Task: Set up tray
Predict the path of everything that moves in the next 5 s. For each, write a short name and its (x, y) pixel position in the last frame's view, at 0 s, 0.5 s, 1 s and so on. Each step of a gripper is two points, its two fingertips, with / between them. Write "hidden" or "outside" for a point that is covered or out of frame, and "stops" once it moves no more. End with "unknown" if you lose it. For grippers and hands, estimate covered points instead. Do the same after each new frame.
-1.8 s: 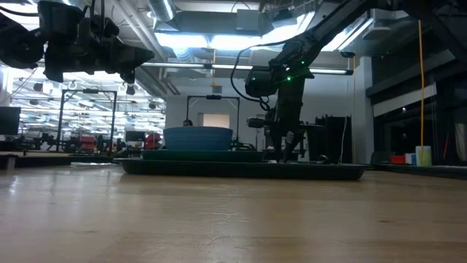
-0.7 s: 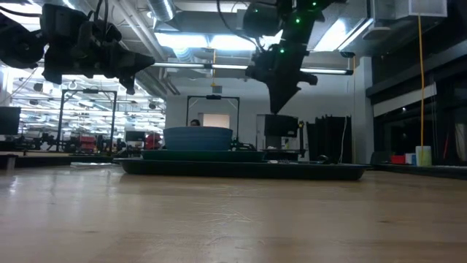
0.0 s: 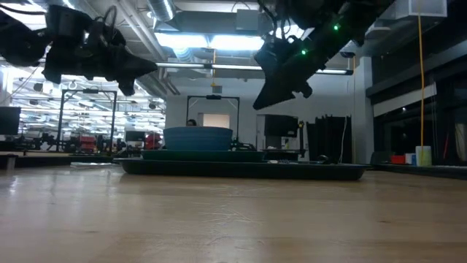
robot's left gripper: (156, 65)/(156, 65) (146, 91)/(146, 91) (116, 106)/(116, 106) (109, 110)/(110, 110) (91, 121)/(97, 120) (85, 142)/(91, 144) (86, 150)/(93, 153) (79, 158)/(87, 162) (77, 166)/(85, 170) (77, 168)/(80, 170) (74, 166)/(75, 167)
robot's right gripper: (254, 107)/(254, 107) (246, 98)/(247, 98) stops

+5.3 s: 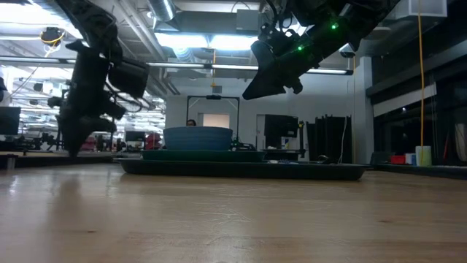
knife with pale handle: (79, 154) (93, 130) (127, 94) (161, 58) (185, 36) (194, 35) (205, 33) (216, 32) stops
robot's left gripper: (70, 153)/(71, 154) (89, 132)/(90, 133) (133, 101)/(133, 100) (166, 75)/(166, 74) (174, 62)/(173, 61) (191, 62)/(190, 61) (199, 60)/(198, 59) (212, 61)/(212, 60) (214, 58)/(213, 57) (214, 59)/(214, 59) (213, 52)/(210, 49)
robot's right gripper: (243, 97)/(245, 98) (243, 97)/(245, 98) (241, 94)/(243, 95) (233, 83)/(235, 84) (216, 35)/(217, 37) (215, 25)/(216, 30) (214, 14)/(216, 25) (214, 14)/(216, 25) (214, 16)/(216, 23) (215, 16)/(216, 18) (215, 17)/(215, 19)

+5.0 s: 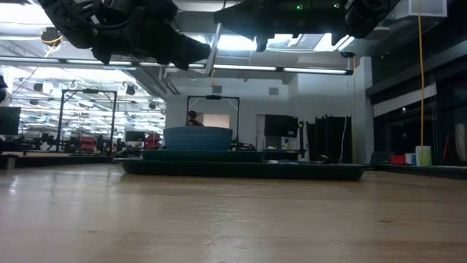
knife with pale handle: (217, 33) (220, 43) (243, 51) (274, 70) (297, 109) (312, 141) (315, 155) (312, 157) (312, 161) stops
robot's left gripper: (213, 52)/(210, 49) (184, 33)/(179, 27) (157, 30)/(157, 30) (149, 30)/(148, 30) stops
robot's right gripper: (215, 17)/(215, 19) (217, 31)/(218, 32) (237, 53)/(239, 55) (275, 77)/(277, 78) (291, 110)/(294, 111) (310, 148)/(312, 148) (311, 162)/(314, 162) (305, 158)/(308, 158) (306, 165)/(309, 165) (310, 168)/(313, 169) (308, 168)/(315, 169)

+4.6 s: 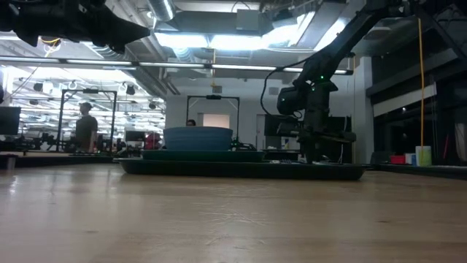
robot's left gripper: (148, 32)/(148, 32) (148, 33)/(148, 32) (148, 34)/(148, 33) (148, 36)/(148, 35) (146, 35)/(146, 35) (131, 27)/(131, 27) (131, 58)/(131, 58) (133, 68)/(133, 68) stops
robot's right gripper: (309, 168)/(313, 169) (307, 167)/(315, 169) (307, 167)/(315, 169) (308, 158)/(315, 160) (307, 122)/(312, 123) (285, 103)/(285, 103) (290, 119)/(291, 119) (291, 91)/(292, 91) (331, 74)/(331, 74) (347, 73)/(346, 74) (347, 74)/(346, 75)

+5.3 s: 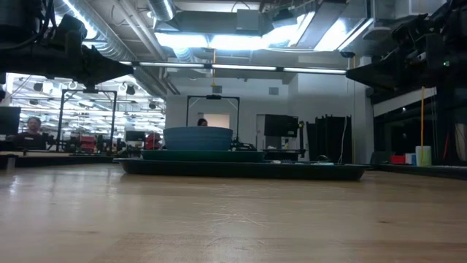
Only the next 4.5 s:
robot's right gripper: (347, 74)/(346, 75) (361, 56)/(359, 57) (368, 67)/(367, 68) (370, 61)/(368, 62) stops

